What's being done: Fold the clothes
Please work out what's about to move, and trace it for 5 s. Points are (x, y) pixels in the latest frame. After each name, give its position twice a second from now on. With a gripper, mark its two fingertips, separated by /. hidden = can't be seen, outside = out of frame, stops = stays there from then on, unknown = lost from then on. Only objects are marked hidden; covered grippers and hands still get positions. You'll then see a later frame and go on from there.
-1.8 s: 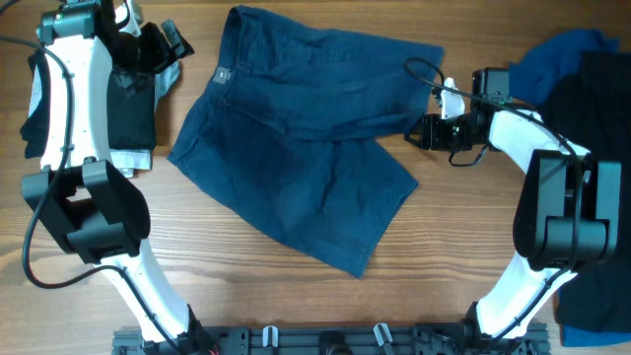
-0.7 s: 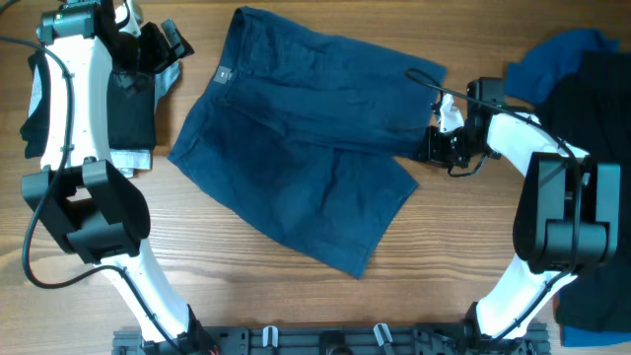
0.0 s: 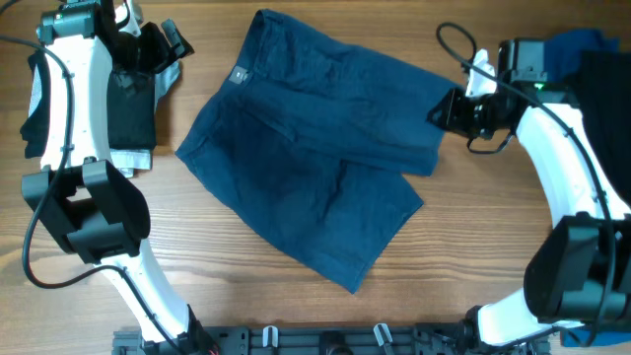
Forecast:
navy blue shorts: (314, 146) (314, 146) (314, 146) (314, 146) (314, 146) (314, 146) (314, 146) (314, 146) (314, 146) (314, 146) (336, 137)
robot's right gripper: (428, 118)/(437, 121) (419, 152)/(424, 154) (439, 156)/(453, 161) (409, 206)/(422, 213) (411, 204)/(423, 211) (406, 204)/(416, 211) (405, 208)/(414, 214) (408, 210)/(412, 213) (406, 204)/(414, 210) (414, 202)/(415, 203) (456, 157)/(456, 158)

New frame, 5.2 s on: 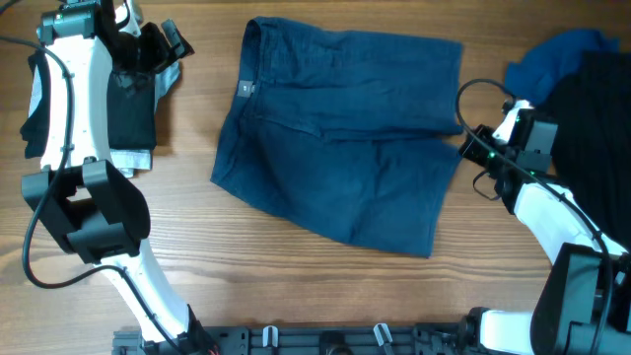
navy blue shorts: (346, 133) (346, 133) (346, 133) (351, 127) (360, 120) stops
robot's left gripper: (156, 79)/(192, 52) (156, 79)/(192, 52) (156, 79)/(192, 52) (156, 79)/(192, 52) (156, 79)/(192, 52) (163, 58)/(196, 34) (291, 33)/(291, 33) (252, 52)/(252, 52) (246, 35)/(247, 35) (270, 19)/(272, 18) (267, 41)/(268, 41)
robot's right gripper: (472, 133)/(472, 133) (458, 159)/(468, 164) (449, 167)/(457, 172) (471, 125)/(472, 125) (472, 102)/(511, 116) (492, 86)/(540, 103) stops

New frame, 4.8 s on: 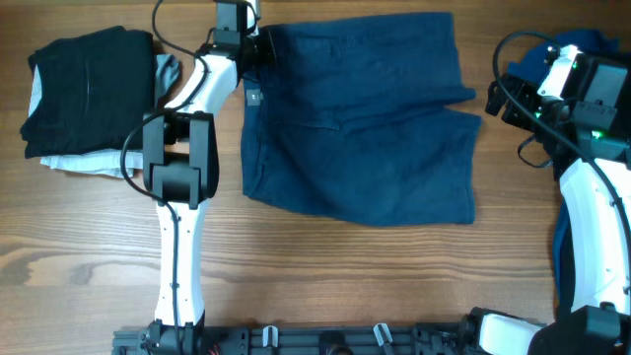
robot's left gripper: (271, 42)/(272, 42) (222, 48)/(248, 41) (238, 136)/(264, 130) (251, 136)/(273, 132) (258, 132)/(273, 129) (267, 122)/(268, 121) (245, 135)/(245, 135) (235, 131)/(236, 131) (243, 134)/(244, 134) (270, 154)/(270, 153) (267, 141)/(267, 141)
robot's right gripper: (493, 87)/(541, 103) (493, 87)/(541, 103) (493, 87)/(541, 103) (493, 87)/(541, 103) (493, 87)/(541, 103) (493, 87)/(541, 103) (493, 87)/(541, 103) (493, 87)/(541, 103) (429, 103)/(441, 104) (393, 161)/(393, 161) (430, 157)/(430, 157)

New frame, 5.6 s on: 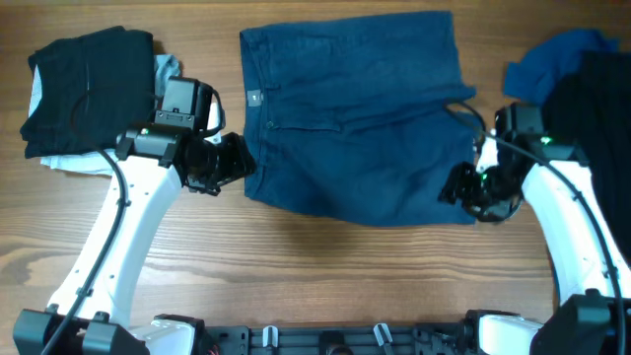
navy blue shorts: (360, 120) (360, 120) (360, 120) (360, 120) (360, 120) (360, 120) (360, 120) (359, 123) (350, 143) (340, 146) (327, 132)
robot's left gripper: (227, 175)/(252, 164) (223, 178)/(254, 166) (224, 192)/(254, 179) (240, 212)/(271, 199) (247, 203)/(274, 188) (248, 199)/(265, 189) (256, 196)/(256, 196) (253, 197)/(253, 197) (238, 219)/(238, 219) (233, 205)/(233, 205) (209, 131)/(209, 131)
robot's right gripper: (442, 200)/(467, 212) (451, 209)/(474, 229) (456, 214)/(466, 223) (461, 218)/(461, 218) (461, 217)/(461, 217) (461, 217)/(461, 217) (461, 217)/(461, 217) (463, 217)/(464, 217) (482, 212)/(482, 213) (503, 176)/(503, 176) (500, 84)/(501, 84)

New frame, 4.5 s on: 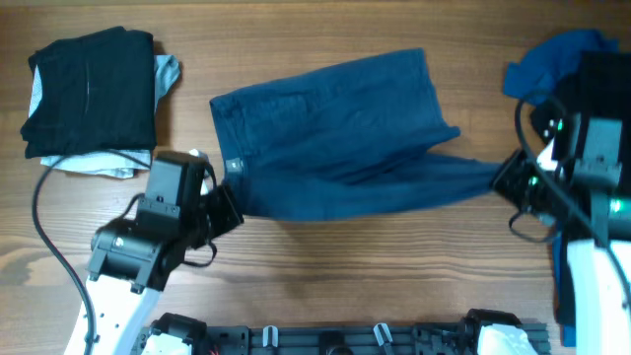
navy blue shorts: (340, 146) (327, 132) (321, 134) (321, 134) (321, 134) (321, 134) (321, 134) (327, 120) (316, 120) stops
robot's left gripper: (233, 205)/(233, 205) (209, 131)/(209, 131) (211, 121)/(212, 120) (212, 121)/(214, 120) (211, 120)/(215, 118) (211, 120)/(215, 118) (211, 120)/(215, 118) (213, 96)/(214, 96) (208, 74)/(209, 73) (208, 79)/(210, 77) (208, 79)/(211, 78)
robot's right gripper: (503, 176)/(503, 176) (500, 84)/(501, 84) (463, 113)/(481, 116) (409, 121)/(444, 101) (399, 145)/(412, 129) (398, 148)/(411, 132) (404, 138)/(404, 138) (417, 72)/(418, 72) (412, 70)/(412, 70) (383, 129)/(394, 112) (377, 122)/(389, 101)

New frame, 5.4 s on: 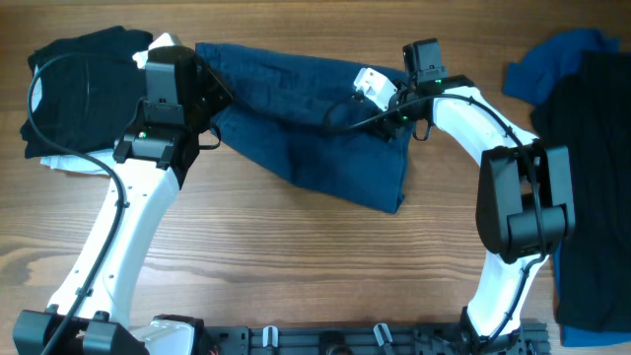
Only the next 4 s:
robot's right gripper: (363, 127)/(376, 103) (369, 118)/(376, 105) (379, 93)/(379, 92) (394, 74)/(398, 70) (368, 125)/(385, 97) (383, 89)/(383, 88) (379, 101)/(395, 89) (404, 115)/(427, 122) (400, 112)/(420, 125)

